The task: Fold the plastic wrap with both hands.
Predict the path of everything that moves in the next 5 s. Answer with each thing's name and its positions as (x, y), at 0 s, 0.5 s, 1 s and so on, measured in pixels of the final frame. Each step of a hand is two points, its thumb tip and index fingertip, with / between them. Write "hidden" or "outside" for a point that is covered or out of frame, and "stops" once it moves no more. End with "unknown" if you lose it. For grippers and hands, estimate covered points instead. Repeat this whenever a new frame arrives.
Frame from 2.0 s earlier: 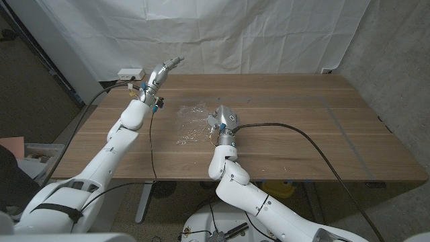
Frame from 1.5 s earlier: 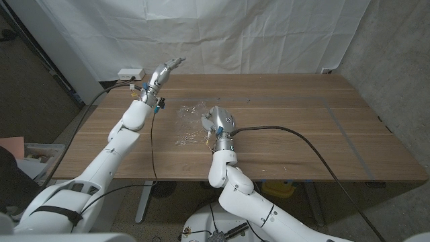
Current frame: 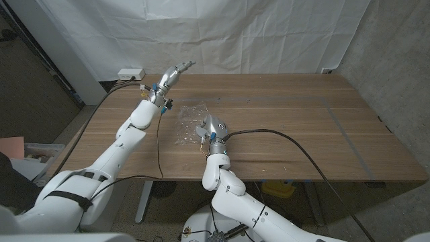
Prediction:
right robot hand: (198, 130)/(204, 122) (194, 127)/(200, 121) (190, 126)/(196, 120) (187, 129)/(194, 121) (188, 132)/(198, 124) (189, 136)/(201, 127) (193, 137)/(206, 129) (198, 136)/(212, 130) (204, 131)/(215, 126) (206, 122)/(212, 118) (201, 121)/(208, 117)

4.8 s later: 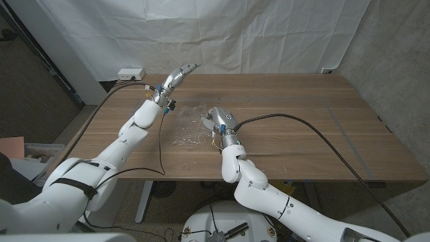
left robot hand: (195, 67)/(201, 65) (193, 69)/(199, 66) (191, 70)/(197, 67) (191, 70)/(197, 67) (193, 70)/(199, 68) (195, 70)/(200, 67) (195, 70)/(201, 67) (196, 70)/(201, 67) (193, 71)/(199, 68) (191, 72)/(196, 69) (188, 74)/(194, 70)
right robot hand: (203, 118)/(209, 114) (199, 125)/(206, 122) (194, 132)/(203, 131) (195, 137)/(202, 135) (195, 135)/(205, 132) (198, 133)/(208, 129) (198, 135)/(207, 131) (197, 137)/(211, 134) (200, 132)/(210, 127) (204, 127)/(208, 121) (208, 120)/(209, 113)

